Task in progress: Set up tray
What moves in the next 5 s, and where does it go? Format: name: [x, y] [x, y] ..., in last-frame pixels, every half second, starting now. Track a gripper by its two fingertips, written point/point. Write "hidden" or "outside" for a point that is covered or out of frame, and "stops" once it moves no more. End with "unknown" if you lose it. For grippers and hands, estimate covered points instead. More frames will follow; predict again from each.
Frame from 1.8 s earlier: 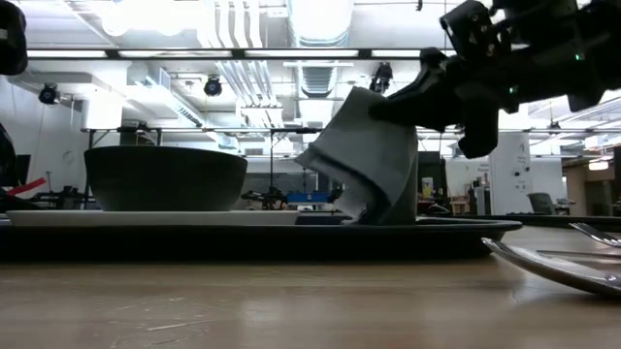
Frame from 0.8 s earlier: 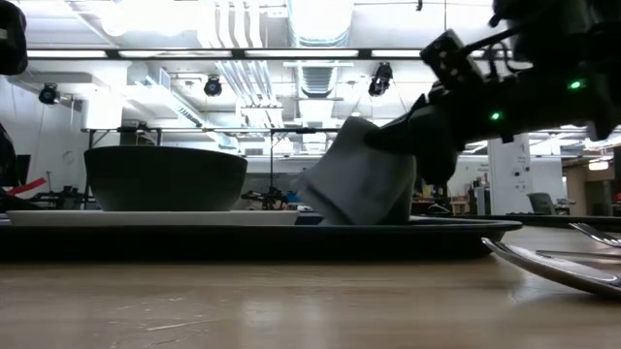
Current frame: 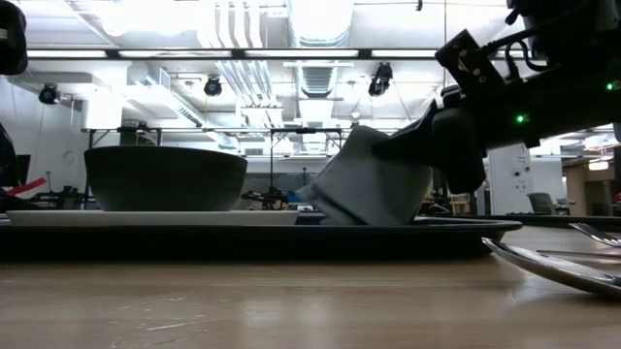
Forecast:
gray cloth napkin: [369, 180] [411, 199] [441, 212] [441, 212] [432, 215] [415, 219] [408, 220] stops
robot's right gripper: [375, 151]/[376, 150] [380, 132]/[386, 127] [418, 144]/[414, 145] [409, 198]/[395, 193] [395, 231]/[382, 225] [367, 237]/[364, 234] [368, 209]/[364, 209] [418, 182]/[405, 187] [461, 183]/[447, 191] [488, 183]/[472, 193] [537, 195]/[566, 203]

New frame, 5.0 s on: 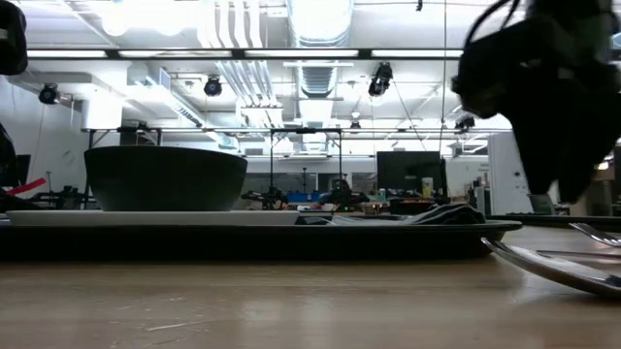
metal fork: [601, 236] [601, 236] [601, 236] [601, 236] [601, 236] [601, 236] [601, 236] [601, 236] [597, 237] [593, 234] [587, 213]
robot's right gripper: [537, 195]/[566, 203] outside outside outside outside outside outside outside outside outside outside

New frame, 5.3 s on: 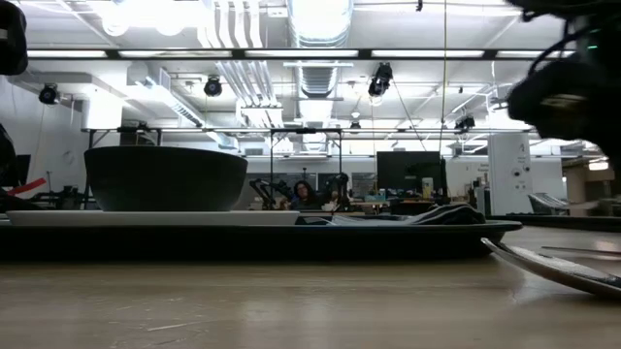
metal fork: [584, 203] [485, 172] [398, 187] [387, 201] [388, 212] [390, 221] stops
robot's right gripper: outside [473, 177]/[474, 177] [386, 194]/[387, 195] [382, 197]/[383, 197] [388, 225]/[388, 225] [380, 234]/[390, 235] [375, 227]/[392, 229] [372, 192]/[387, 196] [412, 146]/[427, 153] outside outside

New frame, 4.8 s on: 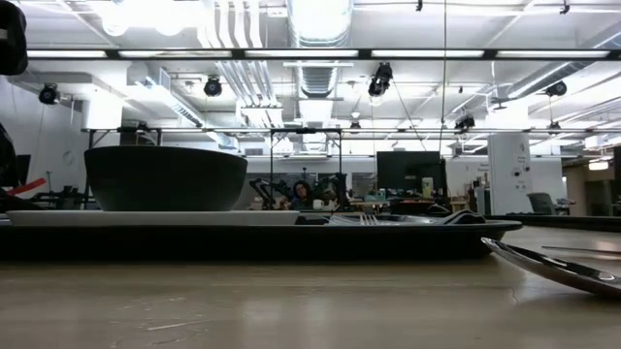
spoon with teal handle: [563, 271] [563, 271] [567, 268] [562, 263] [527, 222] [478, 179] [405, 193] [369, 209] [349, 191] [353, 206] [355, 220]
robot's right gripper: outside outside outside outside outside [429, 188]/[433, 190] [373, 199]/[377, 201] [339, 226]/[342, 227] [338, 193]/[341, 194] [352, 204]/[355, 204] [354, 232]/[357, 232]

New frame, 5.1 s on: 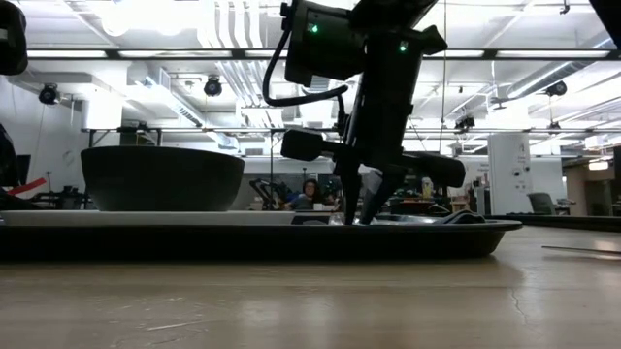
robot's right gripper: [354, 232]/[357, 233] [346, 233]/[365, 236] [346, 210]/[363, 213] [352, 193]/[366, 197] [383, 184]/[394, 188] [468, 188]/[479, 191] [521, 188]/[531, 190] outside outside outside outside

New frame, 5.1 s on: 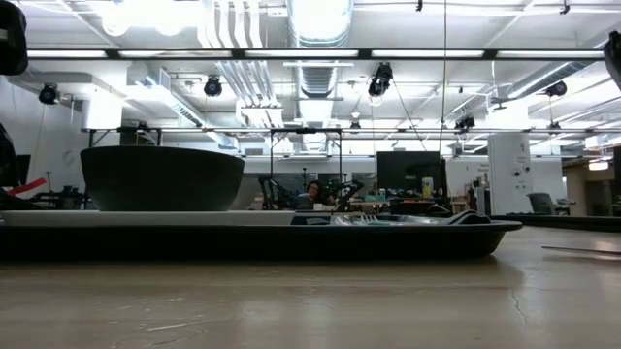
table knife: [585, 250] [585, 250] hidden hidden hidden hidden [568, 173] [480, 165] [445, 189] [431, 206] [424, 214]
robot's right gripper: outside outside outside outside outside outside [568, 172]/[570, 172] [468, 170]/[469, 170] [434, 190]/[435, 190] [419, 218]/[420, 218] [413, 217]/[414, 217]

